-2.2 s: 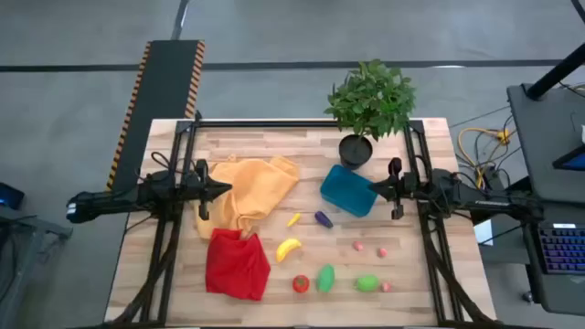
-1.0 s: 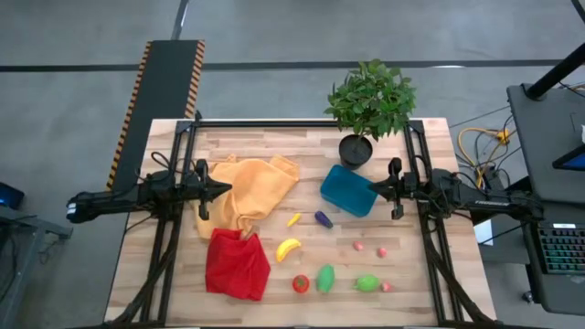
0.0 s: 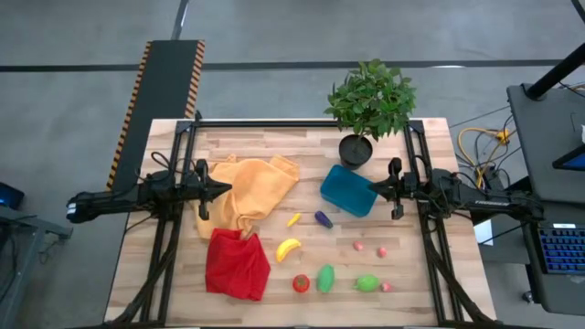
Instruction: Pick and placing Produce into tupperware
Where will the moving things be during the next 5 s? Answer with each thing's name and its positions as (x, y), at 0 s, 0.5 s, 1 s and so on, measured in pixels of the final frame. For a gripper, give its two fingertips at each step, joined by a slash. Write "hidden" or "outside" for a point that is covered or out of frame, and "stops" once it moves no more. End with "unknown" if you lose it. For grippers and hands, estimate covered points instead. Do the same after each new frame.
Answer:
robot's left gripper: (231, 186)/(231, 186) (231, 186)/(231, 186) (231, 186)/(231, 186) (231, 187)/(231, 187) (231, 186)/(231, 186) (231, 186)/(231, 186) (230, 185)/(230, 185) (229, 178)/(229, 184) (227, 170)/(225, 185) stops
robot's right gripper: (367, 186)/(367, 186) (367, 186)/(367, 186) (367, 186)/(367, 186) (367, 186)/(367, 186) (367, 186)/(367, 186) (367, 186)/(367, 186) (368, 186)/(368, 186) (371, 192)/(369, 185) (396, 201)/(386, 185) (358, 213)/(360, 198) (328, 228)/(331, 213)

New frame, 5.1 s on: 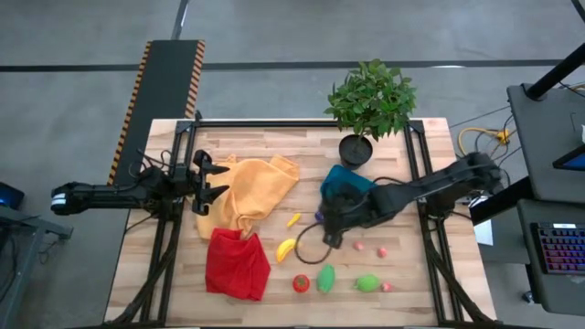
robot's right gripper: (322, 221)/(327, 208) (318, 221)/(324, 209) (321, 224)/(327, 213) (321, 225)/(327, 214) (322, 224)/(325, 218) (321, 221)/(324, 215) (331, 195)/(335, 189) (354, 192)/(358, 186) (360, 194)/(363, 189) stops

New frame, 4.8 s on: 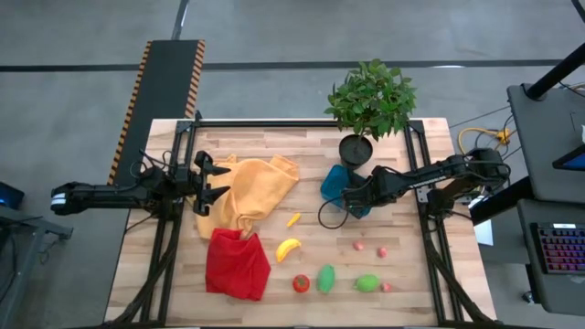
small pink toy fruit: (382, 252) (382, 252) (382, 252) (382, 252) (382, 252) (382, 252) (382, 252) hidden hidden hidden (369, 197)
robot's right gripper: (359, 194)/(364, 186) (353, 198)/(359, 190) (361, 229)/(362, 221) (382, 256)/(385, 248) (384, 259)/(392, 249) (380, 256)/(391, 247) (380, 255)/(390, 246) (380, 254)/(387, 248) (383, 251)/(386, 248) (365, 229)/(368, 226) (367, 199)/(369, 196)

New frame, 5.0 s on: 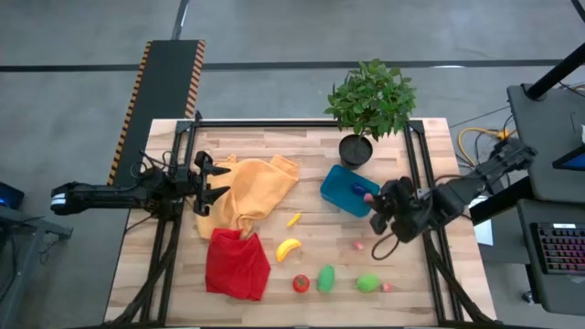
small pink toy fruit: (369, 197) (369, 185) (369, 185) (369, 189) (369, 190) (365, 198) (362, 206) (359, 211) stops
robot's right gripper: (367, 200)/(369, 198) (367, 188)/(370, 186) (368, 188)/(370, 186) (367, 192)/(370, 190) (367, 192)/(372, 189) (365, 194)/(371, 189) (350, 205)/(354, 200) (357, 241)/(360, 232) (352, 258)/(359, 246) (357, 252)/(364, 242) (356, 250)/(363, 239)

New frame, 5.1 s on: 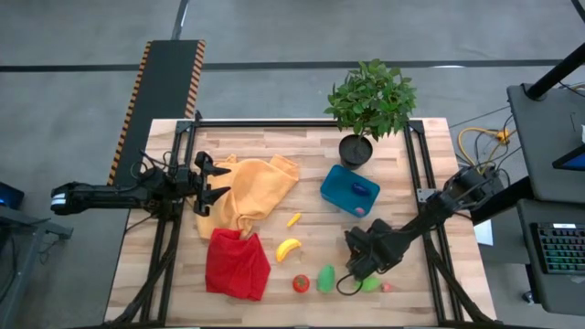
robot's right gripper: (356, 250)/(363, 240) (356, 250)/(362, 241) (359, 246)/(361, 244) (352, 242)/(354, 240) (349, 208)/(350, 206) (361, 194)/(362, 192) (366, 189)/(367, 187) (368, 190)/(370, 188) (364, 192)/(371, 186) (365, 235)/(369, 230) (376, 271)/(377, 264)

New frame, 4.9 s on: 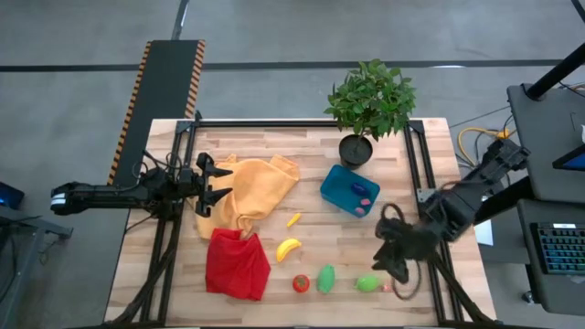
robot's right gripper: (374, 267)/(375, 259) (385, 296)/(387, 287) (383, 294)/(387, 286) (386, 291)/(395, 279) (385, 292)/(394, 282) (383, 294)/(392, 284) (383, 290)/(389, 282) (384, 288)/(388, 282) (384, 287)/(387, 283) (386, 281)/(389, 277) (368, 252)/(372, 248)

